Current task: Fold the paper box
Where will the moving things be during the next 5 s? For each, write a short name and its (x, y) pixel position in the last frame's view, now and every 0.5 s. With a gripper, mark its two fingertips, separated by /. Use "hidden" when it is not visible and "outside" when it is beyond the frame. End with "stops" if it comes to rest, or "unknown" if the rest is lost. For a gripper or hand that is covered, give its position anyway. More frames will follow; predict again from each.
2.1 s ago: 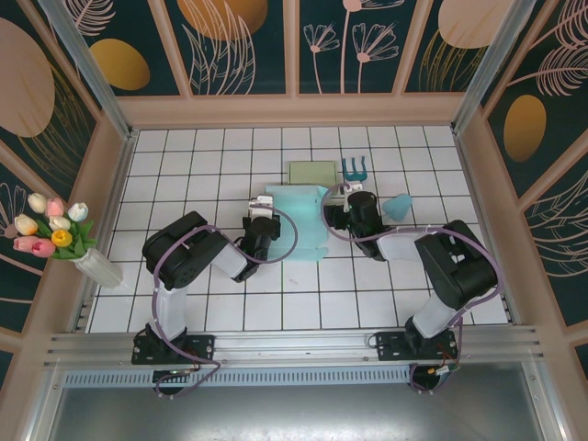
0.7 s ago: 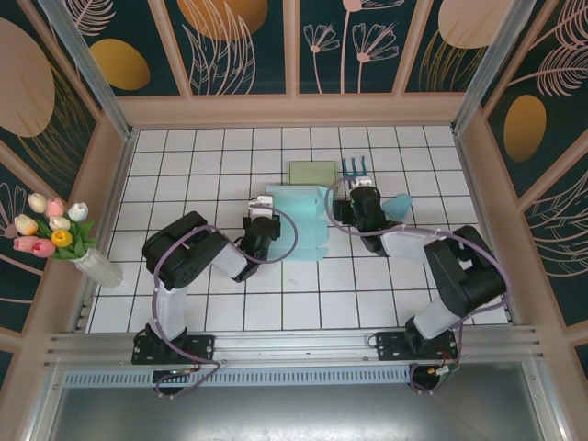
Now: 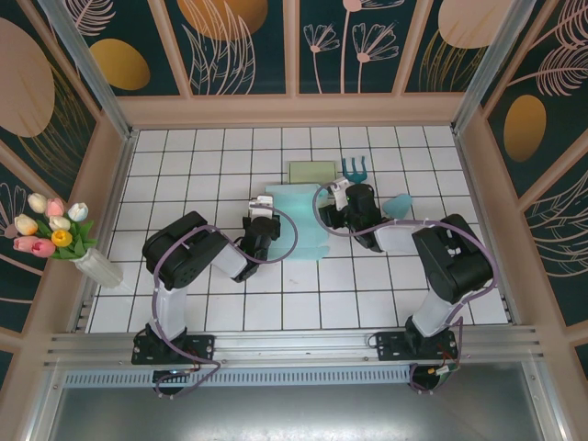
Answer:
light blue paper box: (297, 221) (297, 221) (299, 220) (303, 219) (307, 217) (310, 217) (308, 216) stops
robot's left gripper: (265, 205)/(267, 205) (265, 205)/(267, 205) (266, 205)/(267, 205) (267, 206)/(268, 206) (272, 204)/(273, 204) (276, 205)/(277, 205) (272, 204)/(273, 204) (272, 204)/(273, 204) (279, 204)/(280, 205) (272, 203)/(273, 203) (269, 203)/(270, 203)
robot's right gripper: (323, 208)/(336, 202) (318, 208)/(329, 202) (311, 205)/(320, 200) (316, 196)/(324, 194) (325, 192)/(330, 192) (328, 193)/(338, 194) (324, 193)/(335, 193) (322, 192)/(334, 192) (332, 192)/(344, 193) (324, 198)/(338, 198) (329, 198)/(343, 198)

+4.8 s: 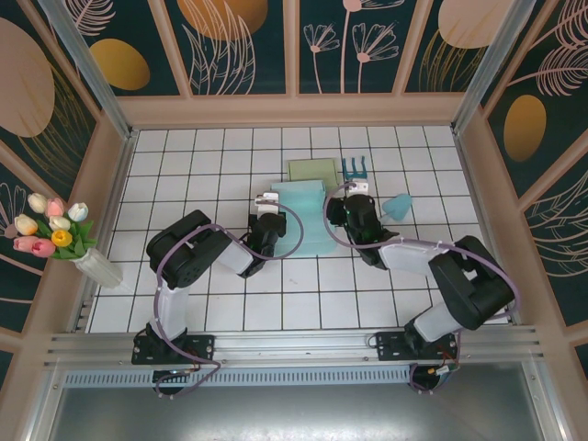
light blue paper box: (304, 219) (305, 219) (302, 215) (297, 205) (276, 205) (252, 242) (262, 244) (271, 237) (275, 233) stops
robot's left gripper: (270, 203)/(271, 203) (269, 203)/(270, 203) (273, 198)/(274, 198) (272, 176)/(273, 176) (261, 166)/(262, 167) (264, 211)/(264, 212) (285, 230)/(284, 231) (305, 230)/(298, 234) (310, 218)/(300, 225) (303, 202)/(300, 215) (232, 199)/(251, 201)
robot's right gripper: (330, 198)/(345, 198) (317, 203)/(331, 201) (336, 193)/(352, 193) (374, 195)/(391, 199) (390, 211)/(406, 215) (391, 211)/(408, 216) (392, 212)/(409, 216) (391, 212)/(407, 216) (391, 212)/(407, 216) (389, 213)/(405, 217) (361, 216)/(378, 216)

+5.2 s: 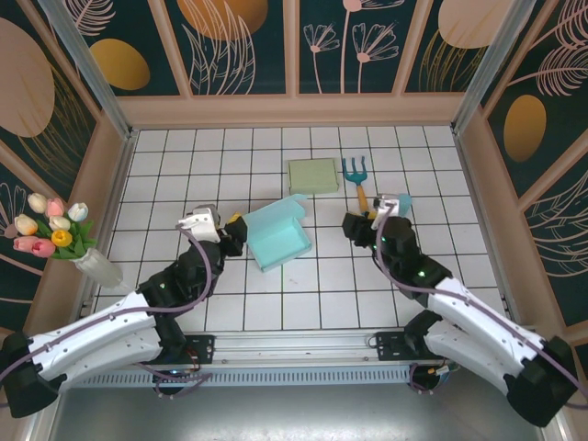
light blue paper box: (275, 233) (273, 231) (274, 232) (275, 231) (277, 227) (287, 217) (288, 216) (295, 232) (300, 234) (298, 240) (295, 245)
robot's left gripper: (219, 216)/(237, 214) (222, 237)/(241, 235) (224, 228)/(242, 227) (230, 226)/(243, 226) (241, 222)/(245, 222) (252, 218)/(254, 218) (254, 218)/(255, 218) (265, 223)/(266, 224) (273, 223)/(273, 224) (272, 215)/(272, 216) (271, 221)/(271, 221)
robot's right gripper: (349, 214)/(366, 214) (317, 214)/(332, 209) (306, 214)/(319, 207) (301, 213)/(311, 206) (294, 214)/(301, 209) (292, 213)/(296, 210) (317, 199)/(327, 196) (349, 177)/(360, 177) (340, 198)/(350, 199) (329, 212)/(339, 211) (320, 221)/(330, 221)

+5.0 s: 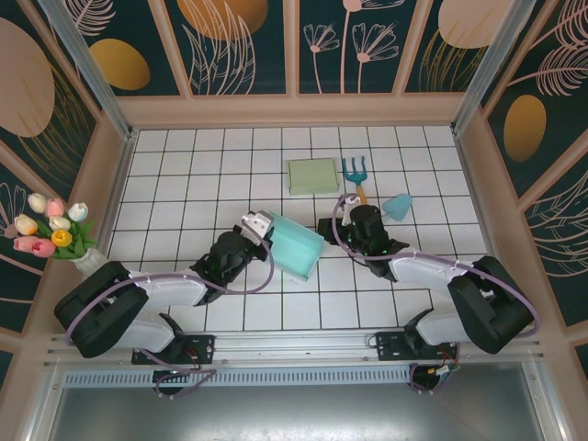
light blue paper box: (295, 245) (295, 243) (294, 243) (293, 245) (294, 249) (296, 252) (301, 251) (305, 253) (311, 246) (316, 237) (316, 237)
robot's left gripper: (271, 221)/(271, 221) (266, 228)/(266, 228) (265, 228)/(265, 229) (266, 229)/(267, 229) (266, 235)/(266, 235) (271, 235)/(271, 236) (275, 234)/(276, 234) (281, 237)/(282, 237) (276, 253)/(276, 253) (271, 252)/(272, 252) (269, 235)/(275, 237)
robot's right gripper: (320, 221)/(330, 220) (336, 219)/(346, 220) (331, 230)/(341, 231) (322, 237)/(331, 237) (322, 243)/(331, 242) (325, 245)/(335, 245) (327, 245)/(337, 244) (329, 246)/(339, 246) (338, 250)/(348, 250) (361, 244)/(371, 246) (362, 209)/(376, 212)

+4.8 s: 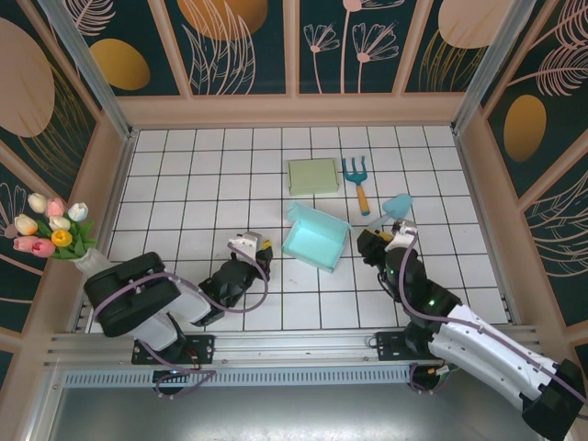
robot's left gripper: (270, 243)/(270, 243) (277, 219)/(292, 228) (266, 186)/(295, 191) (271, 193)/(300, 189) (269, 196)/(297, 184) (276, 206)/(300, 187) (280, 218)/(300, 197) (289, 227)/(307, 207) (291, 230)/(308, 213) (279, 244)/(296, 228) (275, 245)/(292, 229)
robot's right gripper: (365, 230)/(376, 232) (344, 191)/(362, 192) (337, 197)/(354, 197) (337, 213)/(353, 212) (371, 192)/(395, 205) (354, 199)/(371, 217) (345, 205)/(359, 224) (338, 211)/(349, 228) (337, 216)/(347, 231) (338, 226)/(350, 240) (342, 236)/(359, 247)

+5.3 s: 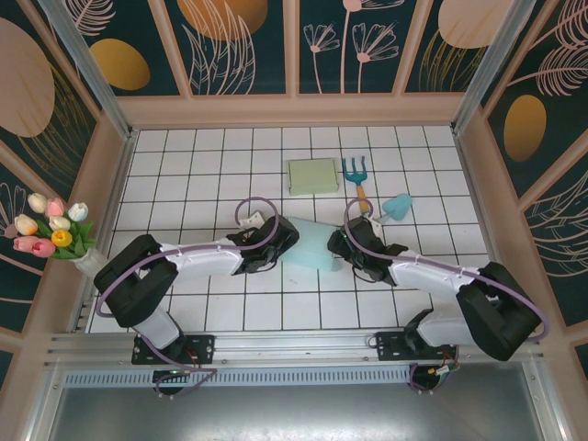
robot's left gripper: (271, 248)/(290, 233) (261, 247)/(283, 235) (262, 240)/(287, 230) (275, 233)/(305, 227) (269, 245)/(300, 240) (275, 250)/(304, 243) (277, 254)/(305, 243) stops
robot's right gripper: (336, 241)/(355, 250) (327, 239)/(347, 246) (322, 240)/(341, 245) (322, 241)/(340, 245) (322, 241)/(340, 245) (322, 241)/(340, 245) (322, 241)/(340, 245) (322, 241)/(340, 245) (322, 241)/(340, 246) (322, 245)/(337, 248) (325, 258)/(340, 261)

